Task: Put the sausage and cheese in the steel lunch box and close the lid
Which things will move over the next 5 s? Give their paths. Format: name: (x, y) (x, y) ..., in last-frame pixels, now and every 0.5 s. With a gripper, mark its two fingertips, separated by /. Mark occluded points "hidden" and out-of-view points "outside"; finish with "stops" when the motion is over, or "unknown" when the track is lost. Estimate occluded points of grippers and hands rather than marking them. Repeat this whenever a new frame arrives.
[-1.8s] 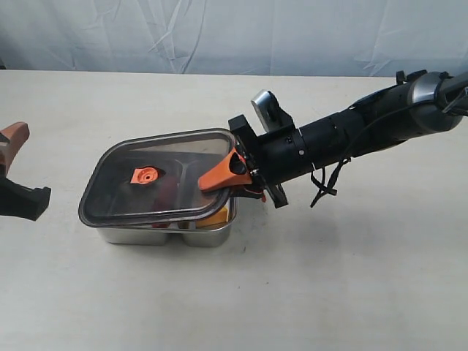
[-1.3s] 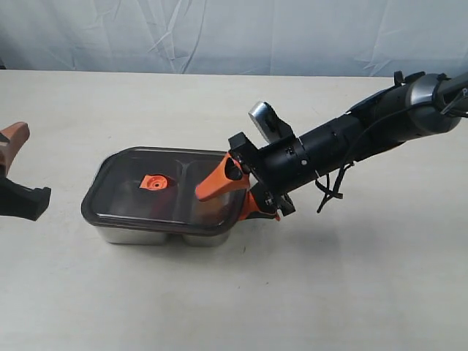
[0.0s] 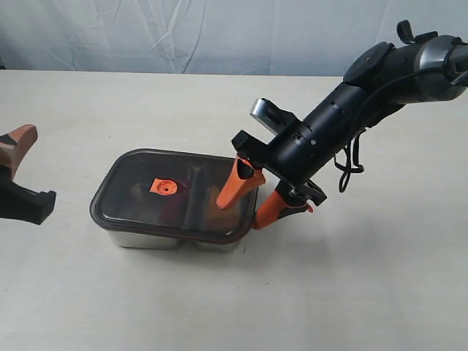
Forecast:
robot's left gripper: outside/(32, 128) (2, 115)/(39, 131) (81, 122)/(82, 122) (119, 135)/(119, 136) (128, 192)/(129, 192) stops
robot's right gripper: (220, 206)/(253, 225) (240, 207)/(276, 219) (248, 181)/(248, 181) (222, 176)/(222, 176) (228, 212)/(228, 212) (230, 206)/(230, 206) (237, 189)/(237, 189) (221, 225)/(221, 225) (226, 242)/(226, 242) (218, 267)/(218, 267) (231, 244)/(231, 244)

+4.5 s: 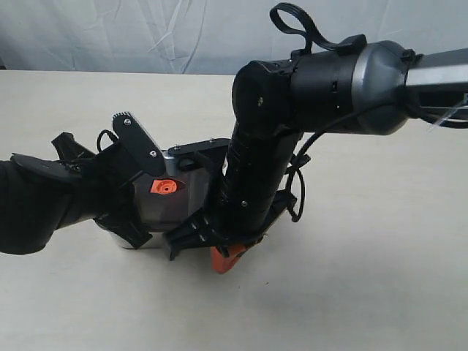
dark transparent lid with orange valve: (175, 191) (174, 189) (173, 187) stops
robot's left gripper: (130, 195)/(130, 196) (130, 193)/(130, 193) (133, 190)/(133, 190) (135, 175)/(135, 176) (142, 196)/(142, 196) (145, 201)/(146, 202) (146, 197)/(146, 197) (146, 189)/(146, 189) stops
robot's right gripper: (218, 267)/(218, 267) (231, 244)/(231, 244) (234, 240)/(234, 240) (220, 187)/(220, 187) (244, 196)/(244, 196) (246, 186)/(246, 186) (263, 197)/(263, 197) (263, 203)/(263, 203) (268, 188)/(268, 188) (261, 187)/(261, 187) (258, 185)/(258, 185)

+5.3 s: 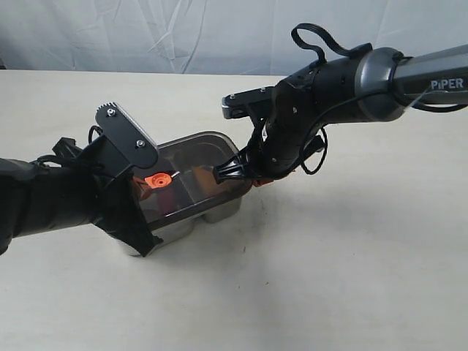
dark transparent lid with orange valve: (171, 184) (170, 184) (170, 184) (170, 184) (170, 185) (171, 187) (173, 189) (172, 191) (172, 197) (172, 199) (172, 200)
steel lunch box: (174, 195) (174, 195) (174, 195) (174, 195) (174, 195) (174, 196) (174, 197) (174, 199) (173, 205) (173, 208) (173, 209)
robot's left gripper: (148, 190)/(149, 190) (148, 190)/(149, 190) (148, 189)/(148, 190) (143, 196)/(144, 197) (144, 197)/(145, 197) (148, 209)/(149, 209) (151, 207)/(151, 207) (151, 205)/(151, 206) (146, 205)/(147, 205) (147, 201)/(147, 201) (73, 67)/(73, 68)
robot's right gripper: (256, 181)/(256, 181) (253, 179)/(253, 179) (253, 181)/(253, 181) (259, 169)/(259, 169) (236, 168)/(236, 168) (233, 174)/(233, 174) (238, 182)/(238, 182) (241, 199)/(241, 199) (229, 233)/(229, 233) (230, 190)/(230, 190) (323, 122)/(323, 122)

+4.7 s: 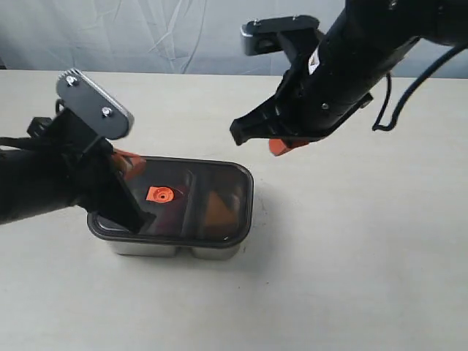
robot's left gripper: (141, 160)/(142, 161) (42, 44)/(43, 44) outside/(0, 75) outside outside outside outside outside outside outside outside
robot's right gripper: (275, 147)/(275, 147) (310, 117)/(310, 117) (284, 80)/(284, 80) (283, 77)/(283, 77) (283, 77)/(283, 77) (273, 59)/(273, 59) (462, 110)/(462, 110) outside outside stops

